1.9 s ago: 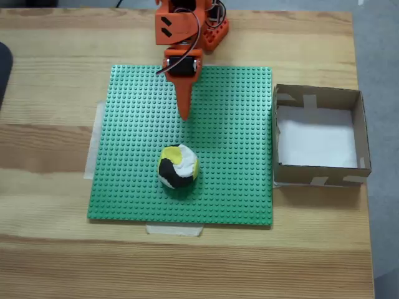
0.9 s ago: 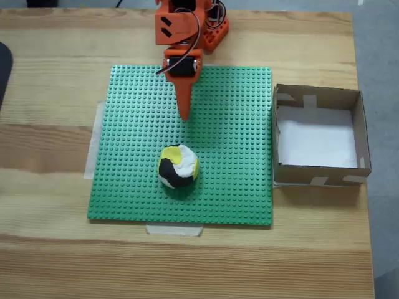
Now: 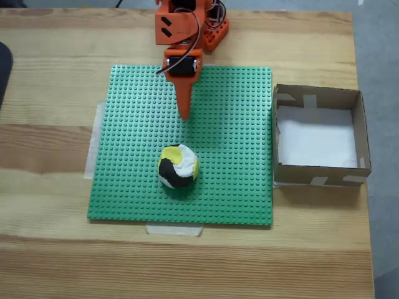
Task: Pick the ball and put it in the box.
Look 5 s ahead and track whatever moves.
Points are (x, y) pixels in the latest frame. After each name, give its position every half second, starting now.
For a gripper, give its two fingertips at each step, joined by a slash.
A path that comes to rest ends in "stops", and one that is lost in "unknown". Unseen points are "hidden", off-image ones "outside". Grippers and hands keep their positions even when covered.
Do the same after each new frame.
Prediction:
orange gripper: (185, 119)/(185, 118) (183, 119)/(183, 118) (183, 119)/(183, 118) (181, 119)/(181, 118) (179, 117)/(180, 116) (176, 117)/(177, 116) (172, 123)/(173, 121) (167, 132)/(169, 131) (167, 143)/(169, 137) (169, 154)/(172, 142) (170, 164)/(173, 145)

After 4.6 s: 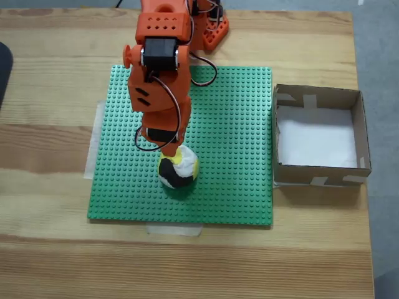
yellow, black and white ball: (178, 166) (178, 166) (178, 166) (179, 166) (179, 166) (179, 167) (182, 155) (185, 144) (193, 133) (221, 127) (261, 118)
orange gripper: (169, 156)/(172, 143) (170, 166)/(174, 145) (171, 175)/(175, 147) (173, 182)/(177, 149) (174, 183)/(178, 149) (175, 181)/(178, 150) (179, 166)/(181, 143) (183, 150)/(184, 136) (192, 137)/(192, 129) (221, 129)/(218, 123) (263, 120)/(256, 114)

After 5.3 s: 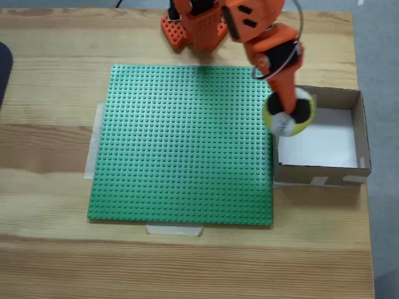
yellow, black and white ball: (289, 111) (311, 107) (324, 102) (328, 105) (332, 109) (336, 112) (328, 136) stops
orange gripper: (290, 113)/(281, 108) (314, 108)/(302, 104) (328, 103)/(315, 100) (334, 105)/(320, 100) (339, 107)/(325, 101) (345, 108)/(330, 102) (346, 111)/(331, 104) (333, 106)/(324, 103) (302, 100)/(299, 99) (250, 104)/(248, 103) (202, 107)/(202, 106)

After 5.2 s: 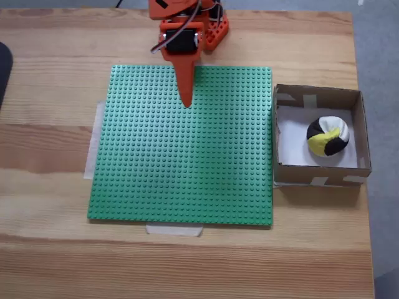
orange gripper: (187, 107)/(188, 106) (178, 111)/(179, 111) (180, 115)/(180, 114) (180, 117)/(180, 116) stops

